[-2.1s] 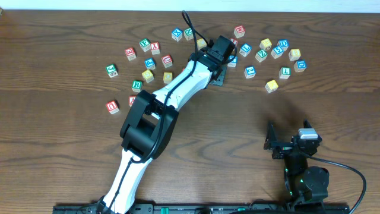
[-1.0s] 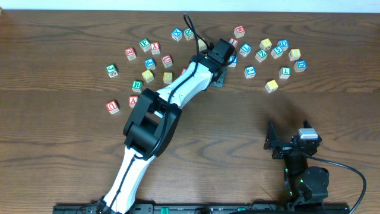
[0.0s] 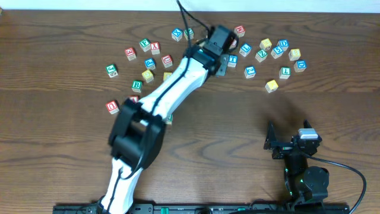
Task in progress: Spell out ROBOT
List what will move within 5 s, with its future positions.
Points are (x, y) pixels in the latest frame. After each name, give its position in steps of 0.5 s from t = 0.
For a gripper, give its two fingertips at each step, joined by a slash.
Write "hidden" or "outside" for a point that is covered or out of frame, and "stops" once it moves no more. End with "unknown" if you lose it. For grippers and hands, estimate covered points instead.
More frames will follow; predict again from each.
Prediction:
robot's left gripper: (208, 60)/(216, 62) (196, 44)/(204, 46) (190, 62)/(198, 64) (172, 95)/(180, 97) (174, 111)/(182, 111) (178, 118)/(185, 118) (180, 120)/(187, 121) (180, 121)/(187, 122) (181, 123)/(188, 124) (182, 123)/(189, 124) (177, 118)/(183, 118)

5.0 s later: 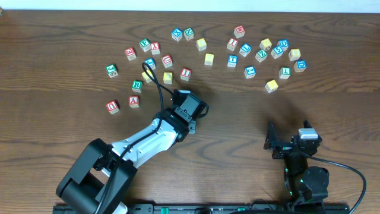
robot's left gripper: (177, 118)/(183, 118) (177, 118)/(184, 119) (178, 119)/(184, 120) (178, 119)/(184, 119) (178, 118)/(185, 119) (178, 118)/(185, 119) (176, 118)/(187, 119) (176, 118)/(188, 119) (177, 112)/(189, 114) (165, 90)/(179, 92) (129, 67)/(145, 67)

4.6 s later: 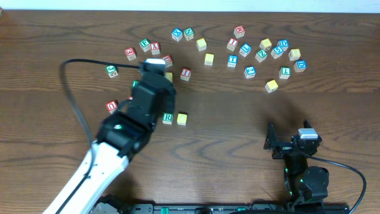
robot's left gripper: (155, 82)/(169, 83) (127, 66)/(143, 65) (126, 66)/(139, 67) (128, 77)/(140, 78) (131, 88)/(144, 89) (130, 85)/(145, 86) (123, 84)/(138, 85) (127, 90)/(142, 91) (128, 87)/(142, 88) (130, 84)/(144, 86) (132, 87)/(146, 89)

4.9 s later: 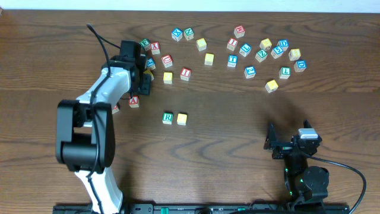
robot's left gripper: (131, 86)/(145, 88) (132, 85)/(146, 87) (133, 86)/(145, 88) (133, 87)/(144, 88) (134, 82)/(144, 83) (133, 85)/(143, 86) (133, 86)/(143, 87) (135, 86)/(141, 86) (135, 85)/(141, 86) (127, 64)/(134, 64) (140, 59)/(148, 61)

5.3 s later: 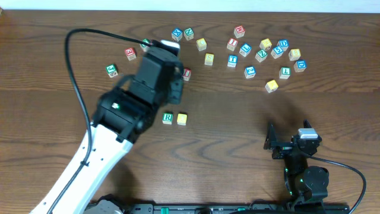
robot's left gripper: (165, 72)/(173, 74) (186, 90)/(193, 92) (192, 98)/(198, 100) (194, 110)/(200, 112) (194, 111)/(200, 112) (191, 116)/(197, 117) (196, 115)/(202, 116) (195, 120)/(201, 121) stops

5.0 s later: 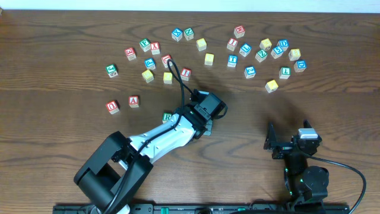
robot's left gripper: (193, 119)/(199, 121) (193, 119)/(199, 120) (190, 119)/(202, 121) (191, 118)/(203, 120) (186, 106)/(200, 109) (190, 85)/(206, 89) (171, 67)/(192, 71) (130, 48)/(151, 49) (141, 58)/(160, 60) (147, 59)/(166, 61) (153, 64)/(170, 66)

